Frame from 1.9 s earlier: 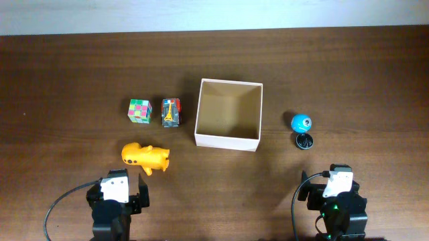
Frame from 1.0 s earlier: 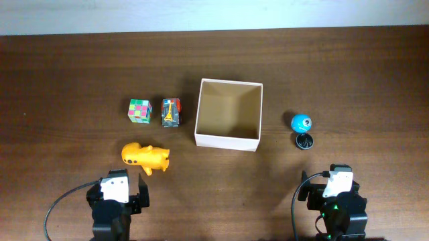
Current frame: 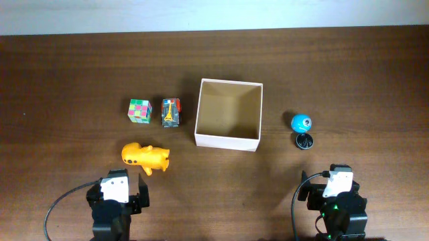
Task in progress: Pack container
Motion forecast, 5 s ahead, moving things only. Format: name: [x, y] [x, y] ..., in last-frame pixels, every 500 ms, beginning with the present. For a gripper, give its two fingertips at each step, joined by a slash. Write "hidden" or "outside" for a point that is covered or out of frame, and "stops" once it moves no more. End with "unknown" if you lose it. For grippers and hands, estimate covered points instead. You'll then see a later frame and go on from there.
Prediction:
robot's left gripper: [104, 180]/[139, 176] [103, 180]/[139, 176] [116, 165]/[152, 167] [120, 155]/[156, 162] [110, 116]/[148, 118] [129, 133]/[161, 132] [145, 155]/[177, 158] [143, 155]/[175, 156] [131, 118]/[164, 118] [124, 108]/[154, 109] [129, 105]/[154, 107]
robot's right gripper: [304, 173]/[338, 174] [304, 173]/[338, 175] [300, 170]/[333, 170] [281, 172]/[308, 166] [296, 130]/[331, 131] [286, 127]/[317, 131] [287, 128]/[318, 133] stops

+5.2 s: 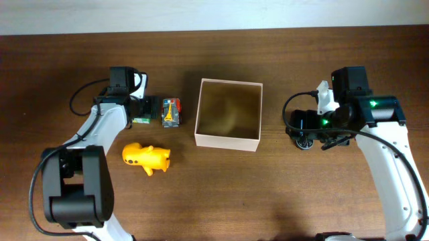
white open cardboard box: [229, 114] [229, 114] [229, 114] [229, 114] [224, 114] [223, 114] stops
multicoloured puzzle cube: [140, 111] [143, 107] [145, 100] hidden [218, 106] hidden hidden hidden hidden hidden [199, 103]
robot's left gripper: [129, 106]/[154, 108] [134, 111]/[150, 112] [150, 82]/[170, 86] [206, 91]/[223, 95] [207, 95]/[224, 99] [211, 99]/[235, 105] [230, 104]/[230, 104] [222, 104]/[222, 104] [216, 100]/[218, 100] [200, 83]/[232, 89] [147, 88]/[180, 89]

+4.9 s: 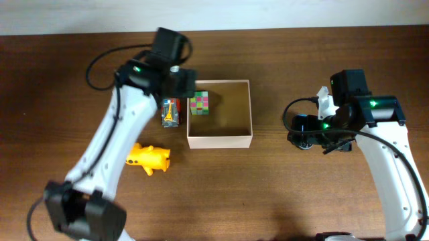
grey and red toy truck: [171, 112] [170, 113] [167, 107] [175, 93] [222, 88] [235, 104] stops
yellow toy animal: [146, 157] [146, 157] [146, 157] [146, 157] [146, 157] [146, 157] [146, 157] [146, 157] [146, 157] [153, 145] [166, 115]
robot's left gripper: [153, 81]/[188, 84] [154, 112]/[182, 113] [162, 112]/[176, 113] [159, 83]/[176, 83] [216, 90]/[232, 90] [225, 103]/[244, 102] [221, 98]/[248, 100] [152, 123]/[187, 126] [140, 155]/[172, 157] [156, 156]/[157, 156] [161, 126]/[161, 126]

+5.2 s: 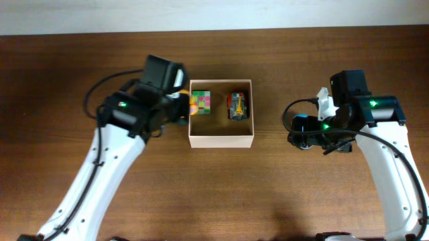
yellow toy animal: [172, 103] [210, 114] [217, 126] stops
blue ball with an eye: [301, 123] [301, 123] [301, 123] [301, 123] [301, 124] [300, 125] [261, 87] [218, 97] [219, 108] stops
robot's left gripper: [176, 107]/[177, 107] [217, 116]/[218, 116] [208, 125]/[233, 124] [160, 80]/[198, 79] [88, 103]/[127, 91] stops
robot's right gripper: [289, 139]/[322, 144] [289, 139]/[322, 144] [289, 136]/[322, 141] [289, 111]/[321, 115] [286, 121]/[312, 124] [294, 125]/[305, 127] [248, 77]/[258, 75] [211, 99]/[224, 97] [223, 82]/[250, 77] [321, 95]/[354, 108] [297, 134]/[318, 142]

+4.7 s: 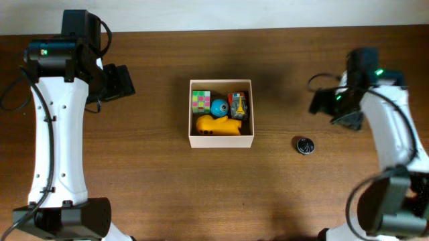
small black round cap: [305, 146] [305, 146] [291, 152] [251, 187] [245, 192] [245, 192] [245, 192] [245, 192] hidden hidden hidden
robot's right gripper: [309, 113]/[336, 124] [296, 138]/[314, 145] [293, 142]/[303, 145] [295, 135]/[307, 139] [271, 149]/[284, 150] [245, 161]/[264, 154] [239, 187]/[262, 176] [240, 194]/[258, 186] [237, 199]/[255, 190] [237, 204]/[253, 194] [240, 203]/[255, 194]

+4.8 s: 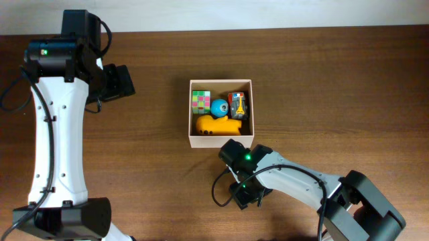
robot's right gripper: [240, 204]/[255, 195] [239, 201]/[255, 190] [242, 197]/[253, 189] [233, 168]/[245, 160] [208, 105]/[221, 97] [211, 111]/[237, 94] [234, 85]/[273, 63] [313, 73]/[363, 64] [363, 102]/[422, 99] [317, 157]/[357, 155] [308, 171]/[345, 169]

